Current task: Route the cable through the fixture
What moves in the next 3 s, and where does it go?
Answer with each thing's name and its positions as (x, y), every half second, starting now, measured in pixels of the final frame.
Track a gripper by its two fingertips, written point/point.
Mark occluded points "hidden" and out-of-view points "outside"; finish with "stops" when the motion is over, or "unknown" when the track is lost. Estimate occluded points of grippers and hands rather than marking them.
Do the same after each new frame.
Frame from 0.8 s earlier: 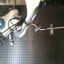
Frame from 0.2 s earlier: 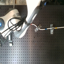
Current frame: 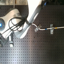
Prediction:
robot's right gripper: (16, 29)/(16, 29) (18, 28)/(18, 27) (18, 25)/(18, 24) (16, 24)/(16, 23) (16, 26)/(16, 25) (17, 25)/(18, 25) (18, 22)/(18, 22)

